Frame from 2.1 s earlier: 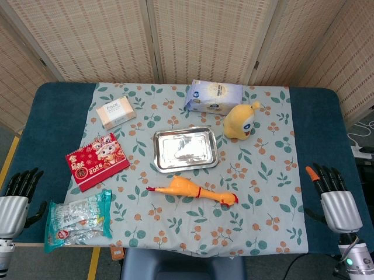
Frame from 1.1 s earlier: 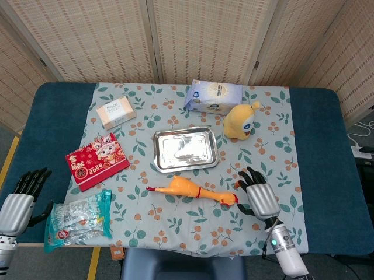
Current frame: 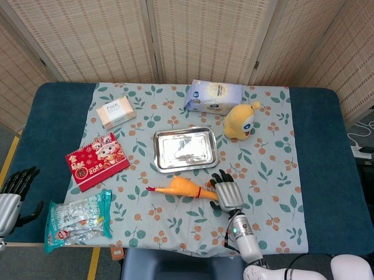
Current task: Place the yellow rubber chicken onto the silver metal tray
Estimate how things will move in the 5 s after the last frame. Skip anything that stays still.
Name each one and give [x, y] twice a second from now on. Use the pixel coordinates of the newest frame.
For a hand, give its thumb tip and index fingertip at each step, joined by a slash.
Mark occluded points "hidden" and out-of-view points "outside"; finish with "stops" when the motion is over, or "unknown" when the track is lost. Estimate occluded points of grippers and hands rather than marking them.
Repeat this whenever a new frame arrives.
yellow rubber chicken: [192, 190] [192, 190] [188, 187] [173, 185] [160, 185] [157, 184] [154, 185] [153, 185] [154, 186] [155, 187] [157, 190]
left robot hand: [42, 202]/[40, 170] [41, 202]/[39, 170] [44, 202]/[43, 170] [81, 199]/[85, 167] [120, 204]/[128, 169] [136, 199]/[144, 164] [140, 197]/[149, 163] [143, 195]/[151, 164] [143, 195]/[153, 170] [144, 193]/[153, 175] [144, 201]/[155, 178]
right robot hand: [210, 202]/[209, 182] [209, 201]/[208, 185] [205, 196]/[204, 182] [193, 193]/[192, 180] [181, 194]/[180, 181] [178, 194]/[177, 181] [174, 195]/[173, 183] [171, 195]/[170, 183] [172, 194]/[171, 181] stops

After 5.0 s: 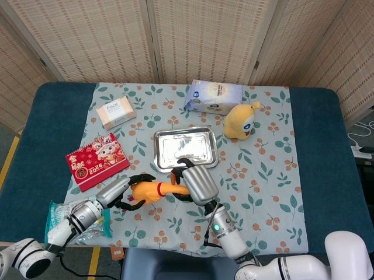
yellow rubber chicken: [157, 190] [157, 188] [157, 186] [158, 184] [160, 183] [169, 172] [183, 155] [191, 147] [191, 148] [191, 153] [193, 159]
silver metal tray: [186, 149] [186, 149] [186, 149] [186, 149] [186, 149] [186, 149] [186, 149] [185, 149] [182, 148] [180, 150] [181, 155]
left robot hand: [144, 201]/[155, 178] [142, 203]/[153, 173] [142, 196]/[151, 172] [143, 192]/[150, 172] [139, 189]/[146, 161] [122, 178]/[127, 140] [108, 174]/[110, 137] [103, 175]/[106, 140] [103, 177]/[106, 143] stops
right robot hand: [174, 193]/[173, 181] [174, 192]/[174, 180] [174, 192]/[174, 181] [175, 191]/[175, 180] [178, 190]/[178, 179] [186, 181]/[187, 170] [199, 165]/[200, 154] [205, 157]/[206, 145] [204, 159]/[205, 147] [204, 165]/[204, 150] [212, 170]/[208, 143]

